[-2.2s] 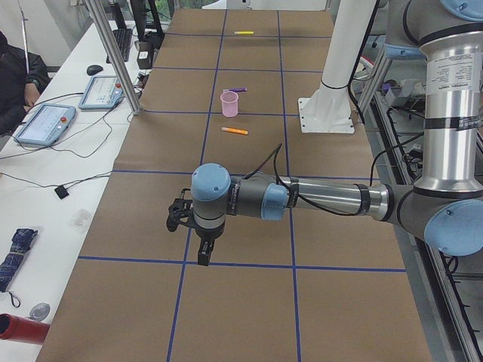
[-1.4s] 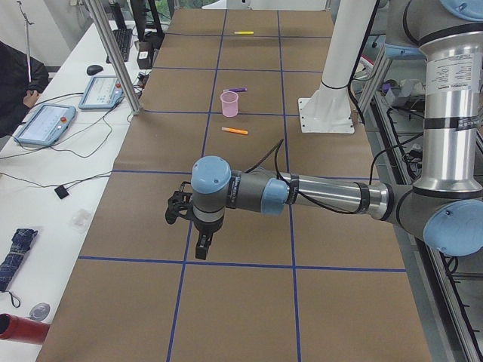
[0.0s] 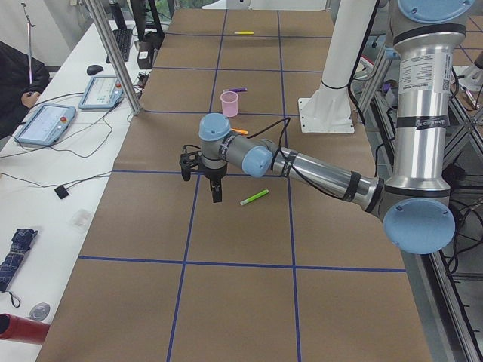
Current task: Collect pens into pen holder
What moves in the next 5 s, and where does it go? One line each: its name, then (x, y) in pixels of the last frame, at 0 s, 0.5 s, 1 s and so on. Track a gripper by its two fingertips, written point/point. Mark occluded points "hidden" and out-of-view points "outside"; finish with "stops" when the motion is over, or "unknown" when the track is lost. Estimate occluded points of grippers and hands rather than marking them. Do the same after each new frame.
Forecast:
green pen: (254, 198) (254, 198) (254, 198) (254, 198) (254, 198) (254, 198) (254, 198) (255, 198) (255, 198) (255, 197) (235, 168)
robot's left gripper: (219, 199)/(216, 178) (239, 194)/(232, 177) (249, 202)/(241, 186) (250, 206)/(243, 190) (251, 206)/(245, 192) (250, 205)/(246, 195) (250, 205)/(246, 195) (250, 205)/(246, 196) (250, 205)/(247, 198) (249, 201)/(248, 199) (243, 190)/(242, 187)

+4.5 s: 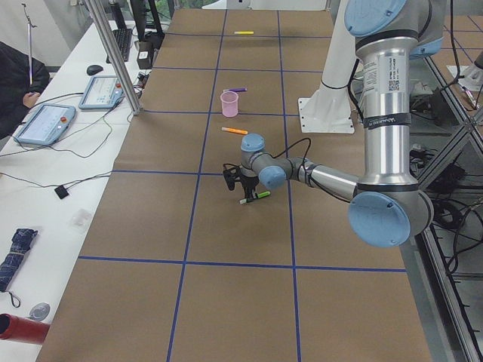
green pen: (255, 198) (235, 169) (216, 139) (202, 115) (202, 102) (202, 89) (203, 84) stops
robot's left gripper: (249, 202)/(248, 199) (243, 190)/(242, 187) (214, 154)/(214, 151) (191, 107)/(192, 104) (194, 89)/(196, 86) (196, 83)/(197, 80) stops
robot's right gripper: (241, 3)/outside (240, 3)/outside (240, 3)/outside (241, 7)/(243, 1) (241, 13)/(242, 7) (238, 22)/(238, 16) (239, 28)/(239, 22) (240, 33)/(241, 27) (240, 34)/(240, 28) stops

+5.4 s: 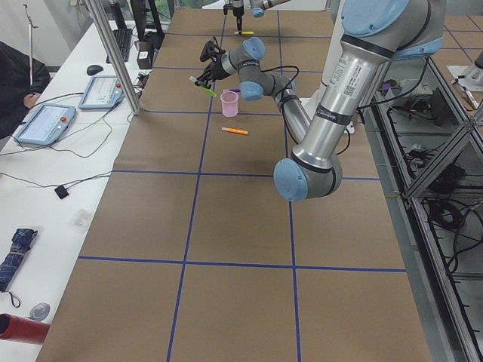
green pen: (203, 87) (203, 88) (203, 88) (203, 89) (203, 89) (203, 89) (203, 88) (203, 88) (207, 85) (212, 81) (216, 85)
yellow pen: (244, 32) (244, 32) (244, 32) (244, 32) (244, 32) (244, 32) (244, 32) (242, 31) (232, 28) (219, 24) (215, 22)
robot's left gripper: (196, 85)/(197, 82) (196, 85)/(197, 83) (196, 86)/(197, 84) (196, 87)/(197, 84) (196, 87)/(197, 85) (196, 87)/(197, 84) (196, 87)/(197, 84) (196, 86)/(197, 83) (199, 82)/(200, 79) (206, 79)/(207, 76) (210, 84)/(211, 81)
robot's right gripper: (241, 35)/(241, 31) (241, 36)/(241, 32) (241, 35)/(241, 32) (241, 35)/(241, 33) (241, 35)/(241, 33) (241, 35)/(241, 33) (241, 35)/(242, 33) (240, 35)/(240, 33) (231, 31)/(230, 30) (214, 25)/(214, 24) (207, 20)/(207, 19)

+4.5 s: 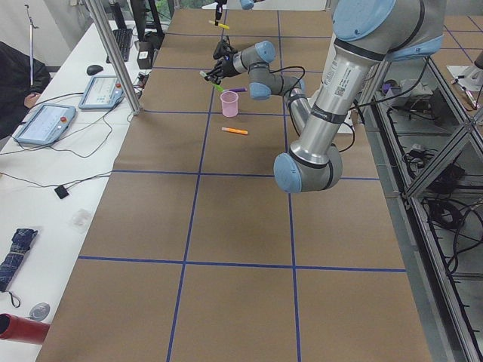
green pen: (212, 81) (216, 84) (221, 87) (225, 91) (226, 94) (227, 98) (228, 100) (229, 102) (229, 103) (229, 103) hidden
yellow pen: (219, 24) (215, 22) (212, 21) (208, 19) (209, 19) (209, 20) (206, 19) (203, 18) (202, 22) (205, 33) (206, 37)
robot's left gripper: (206, 79)/(207, 76) (210, 84)/(211, 81) (212, 86)/(213, 83) (219, 86)/(220, 84) (221, 93)/(222, 91) (221, 91)/(223, 86) (219, 86)/(226, 72) (209, 86)/(215, 72) (212, 100)/(216, 85) (218, 117)/(222, 104) (224, 130)/(227, 118)
robot's right gripper: (214, 25)/(214, 24) (207, 20)/(207, 19) (206, 20)/(206, 19) (206, 20)/(205, 19) (206, 20)/(205, 20) (206, 20)/(205, 20) (203, 19)/(202, 18) (200, 16)/(199, 15) (199, 23)/(198, 23) (203, 35)/(201, 34) (205, 39)/(204, 38)

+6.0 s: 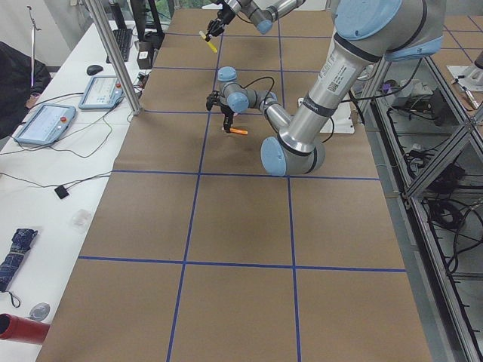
yellow pen: (208, 42) (208, 42) (208, 42) (208, 42) (208, 42) hidden hidden hidden hidden (223, 87) (226, 95)
orange pen: (235, 130) (235, 130) (235, 130) (235, 130) (235, 128) (221, 115) (205, 100) (203, 101) (200, 102) stops
robot's left gripper: (229, 133)/(231, 124) (229, 134)/(231, 126) (230, 133)/(231, 127) (230, 133)/(231, 129) (230, 129)/(231, 127) (220, 115)/(220, 112) (200, 102)/(201, 99) (194, 102)/(195, 99) (193, 103)/(194, 101) stops
robot's right gripper: (206, 42)/(205, 41) (206, 42)/(205, 41) (206, 42)/(205, 41) (206, 42)/(205, 41) (206, 42)/(205, 41) (206, 41)/(204, 40) (209, 51)/(208, 50) (214, 70)/(213, 69) (218, 82)/(217, 80) (220, 87)/(219, 85) (221, 92)/(220, 91)

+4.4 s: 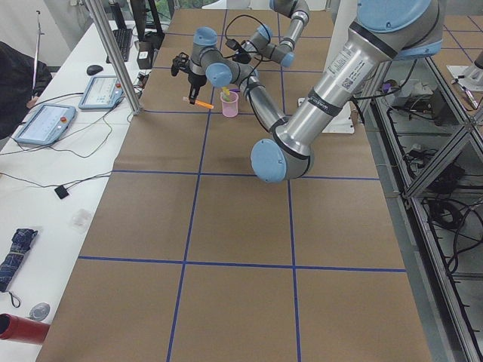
yellow pen: (222, 85) (225, 93) (229, 100) stops
orange pen: (198, 103) (198, 103) (198, 103) (195, 96) (192, 88) (199, 85) (205, 82) (208, 80) stops
robot's left gripper: (192, 104)/(193, 101) (192, 105)/(193, 102) (192, 105)/(193, 102) (189, 102)/(190, 99) (185, 87)/(187, 85) (192, 86)/(194, 83) (203, 78)/(204, 75) stops
robot's right gripper: (220, 85)/(218, 84) (221, 91)/(220, 90) (225, 91)/(220, 88) (228, 79)/(220, 75) (220, 66)/(215, 61) (216, 53)/(217, 48) (220, 64)/(223, 57) (223, 81)/(226, 73) (231, 91)/(231, 82) stops

